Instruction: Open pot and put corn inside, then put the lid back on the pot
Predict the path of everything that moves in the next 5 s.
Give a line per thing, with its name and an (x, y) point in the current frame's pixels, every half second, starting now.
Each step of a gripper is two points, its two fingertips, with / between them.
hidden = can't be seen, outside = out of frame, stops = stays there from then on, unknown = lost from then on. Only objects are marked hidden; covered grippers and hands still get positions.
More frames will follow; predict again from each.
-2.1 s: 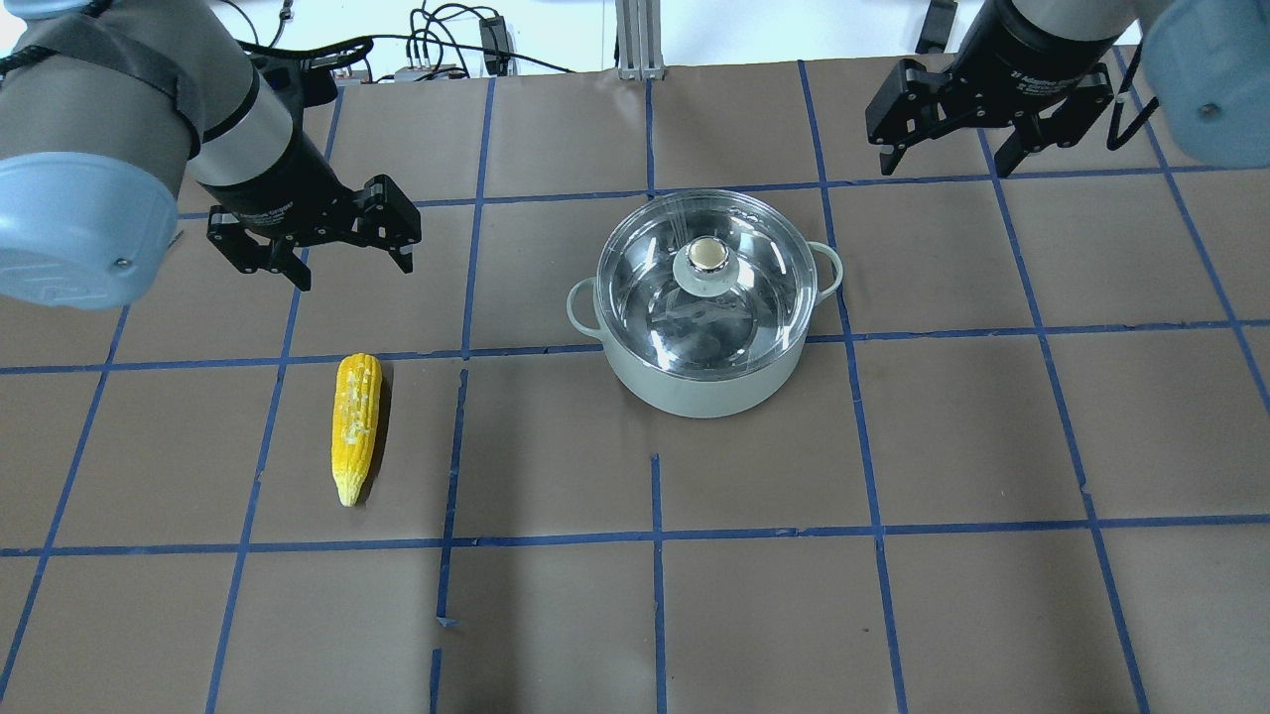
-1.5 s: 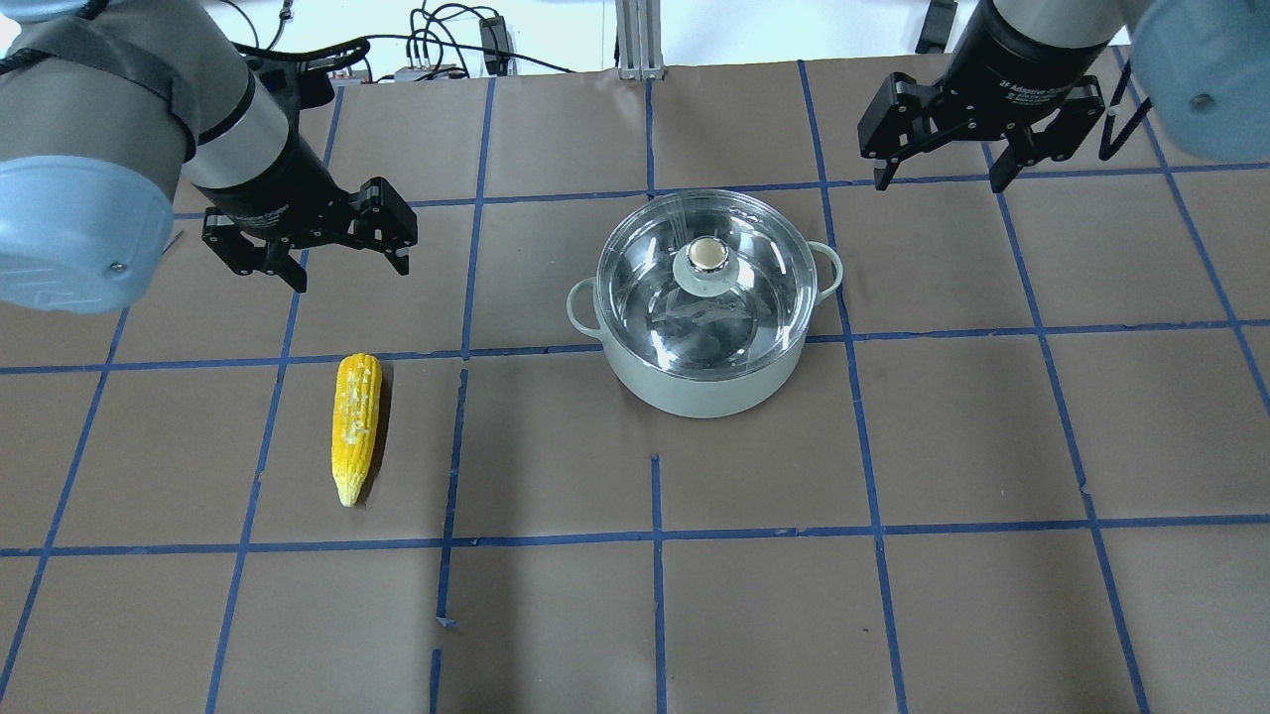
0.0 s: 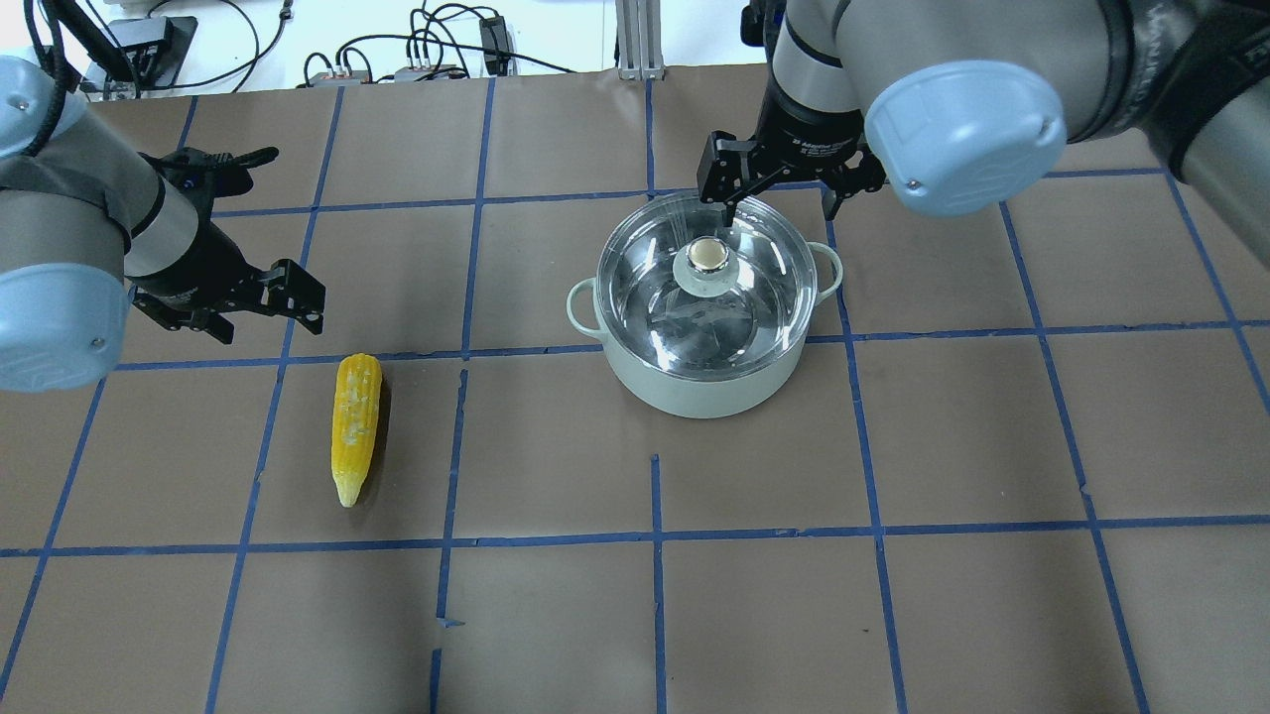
yellow corn cob: (355, 426) (355, 426) (355, 426) (355, 426) (355, 427) (348, 427) (332, 420) (313, 405) (282, 367) (266, 339) (287, 321)
robot's left gripper: (235, 334)/(317, 325) (269, 366)/(345, 352) (303, 402)/(375, 386) (318, 396)/(386, 384) (322, 391)/(386, 382) (337, 381)/(363, 377) (324, 369)/(340, 367) (308, 354)/(325, 352) (274, 315)/(293, 312) (256, 282)/(276, 279) (300, 259)/(321, 257)
robot's right gripper: (732, 217)/(825, 213) (695, 222)/(782, 223) (678, 243)/(762, 243) (667, 249)/(749, 246) (675, 255)/(753, 252) (673, 241)/(747, 239) (673, 244)/(744, 241) (677, 248)/(743, 245) (684, 257)/(741, 253) (691, 259)/(735, 256) (691, 244)/(736, 241)

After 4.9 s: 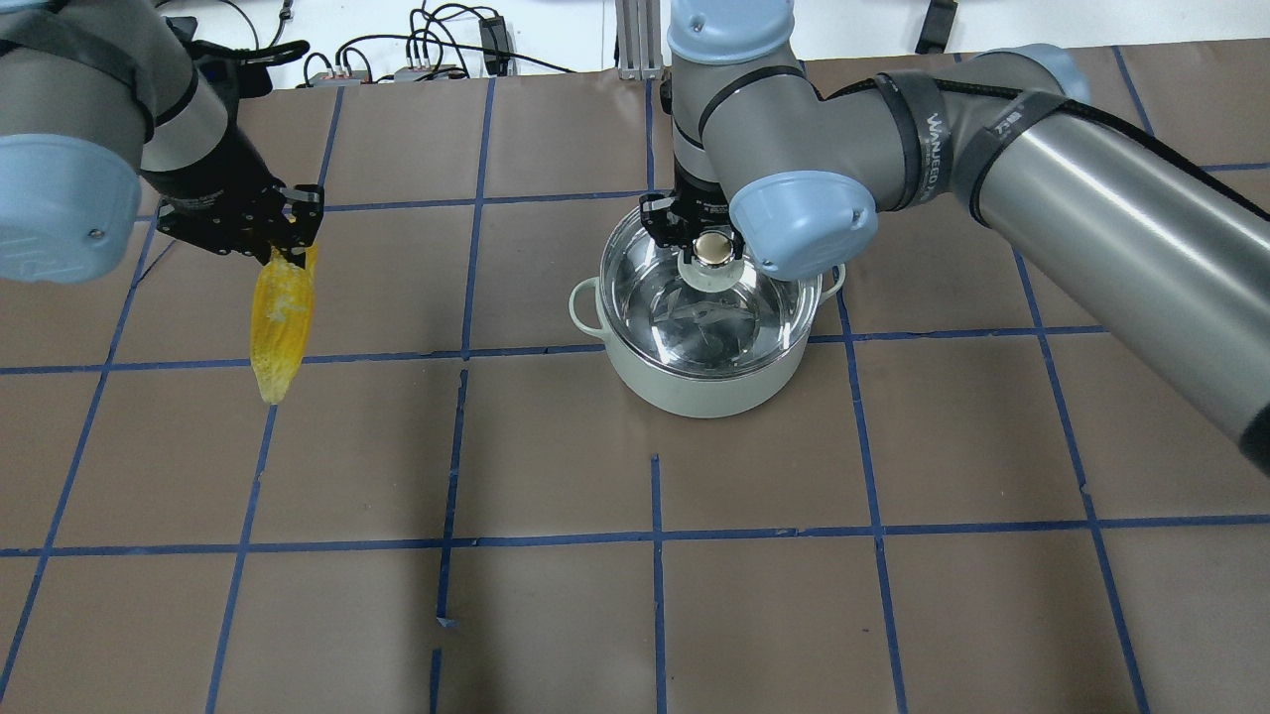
yellow corn cob: (282, 321) (333, 314) (384, 305) (504, 280) (614, 256) (674, 248) (690, 258) (689, 286) (686, 298) stops
glass pot lid with knob: (710, 278) (753, 228) (897, 193) (927, 245) (952, 293) (946, 313) (971, 297) (980, 267) (980, 252) (951, 246) (809, 254)
robot's left gripper: (294, 260)/(315, 258) (329, 259)/(349, 257) (374, 253)/(393, 250) (481, 232)/(500, 230) (605, 203)/(623, 201) (666, 198)/(682, 196) (661, 214)/(699, 210) (620, 218)/(696, 210) (501, 185)/(581, 184) (378, 194)/(462, 190) (314, 229)/(401, 222)
robot's right gripper: (691, 249)/(736, 246) (718, 186)/(769, 181) (878, 145)/(941, 139) (932, 205)/(1001, 200) (921, 249)/(987, 244) (917, 276)/(981, 272) (953, 257)/(1017, 256) (965, 218)/(1026, 218) (963, 215)/(1023, 215) (887, 209)/(941, 209) (772, 222)/(821, 223)

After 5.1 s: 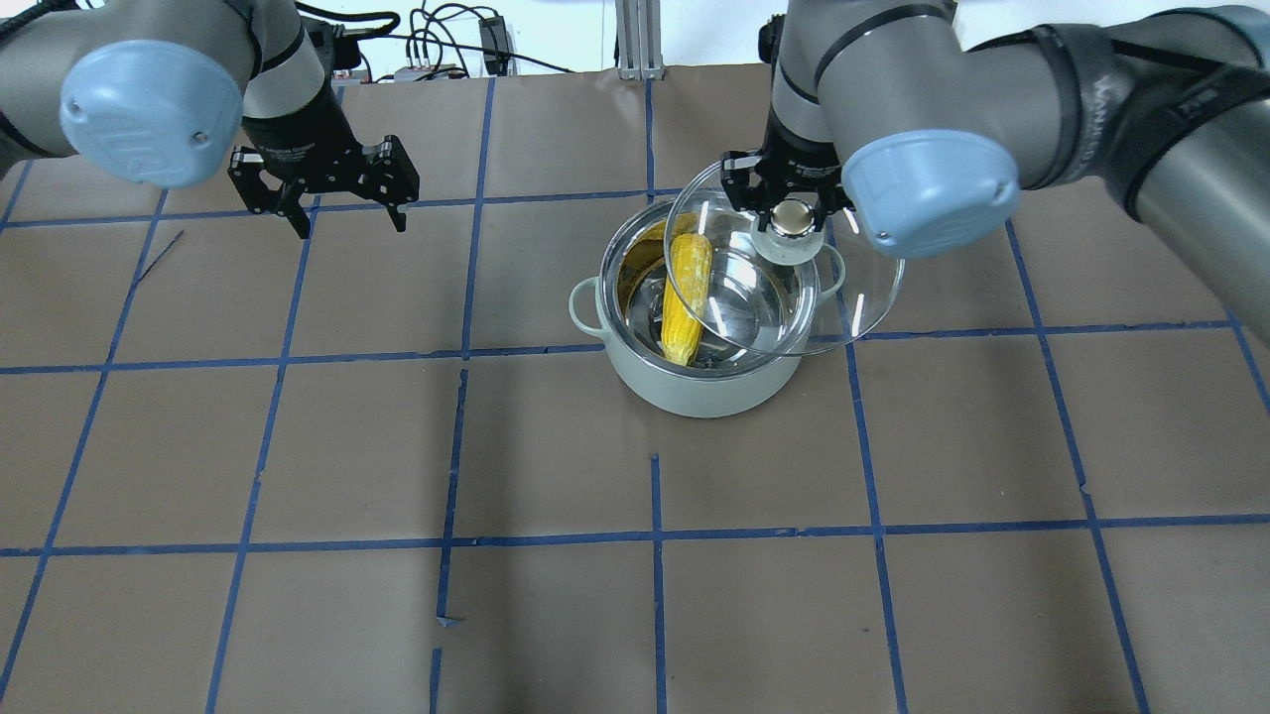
glass pot lid with knob: (784, 256) (759, 267) (737, 271) (728, 273) (716, 277) stops
robot's left gripper: (307, 234)/(395, 227) (274, 241)/(364, 234) (277, 262)/(366, 255) (274, 258)/(363, 250) (272, 255)/(362, 248) (271, 253)/(361, 245) (273, 240)/(363, 231) (275, 226)/(365, 216) (274, 225)/(364, 215) (274, 220)/(364, 210) (281, 232)/(371, 222)
robot's right gripper: (760, 225)/(808, 226) (724, 236)/(770, 235) (714, 243)/(758, 242) (710, 244)/(754, 244) (701, 248)/(745, 248) (696, 253)/(740, 253) (693, 252)/(737, 252) (691, 255)/(735, 255) (690, 254)/(734, 254) (690, 255)/(735, 255) (675, 234)/(757, 235)

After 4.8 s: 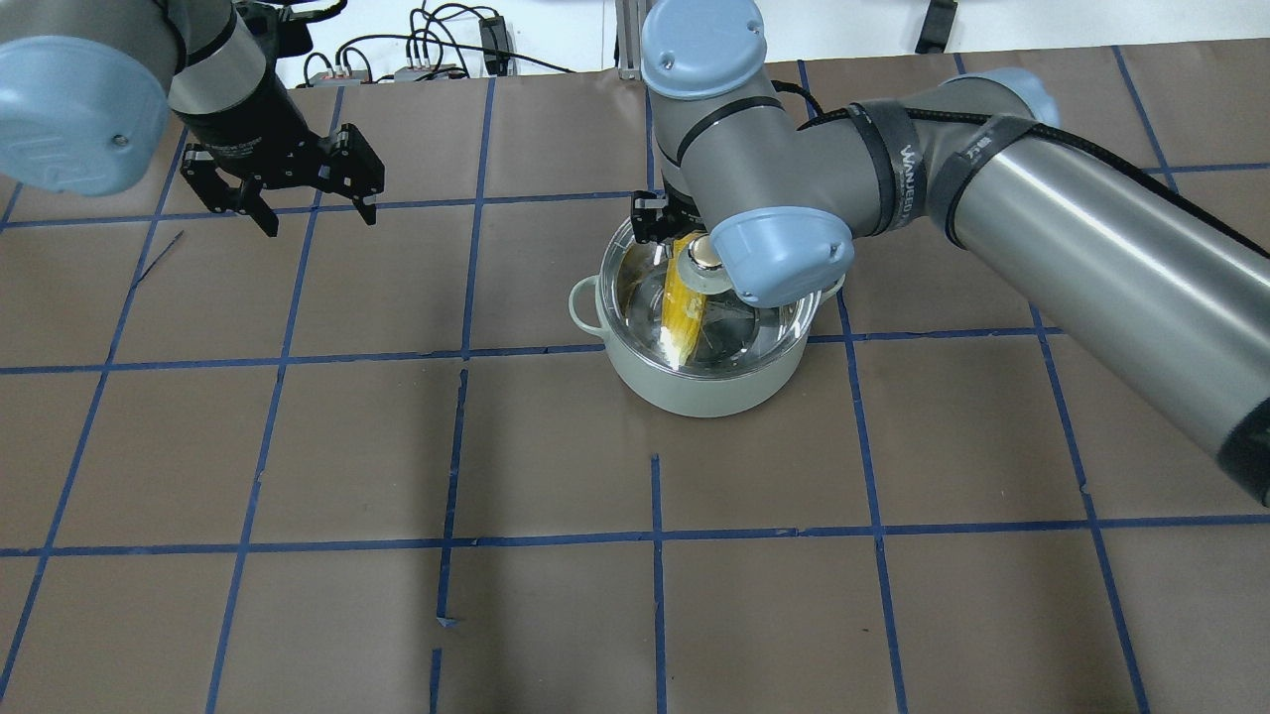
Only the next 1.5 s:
robot's left gripper: (279, 228)/(368, 217) (284, 239)/(374, 228) (285, 246)/(376, 234) (287, 256)/(377, 244)
robot's right gripper: (679, 250)/(746, 250) (704, 188)/(789, 187) (799, 161)/(893, 157) (911, 164)/(1019, 170)

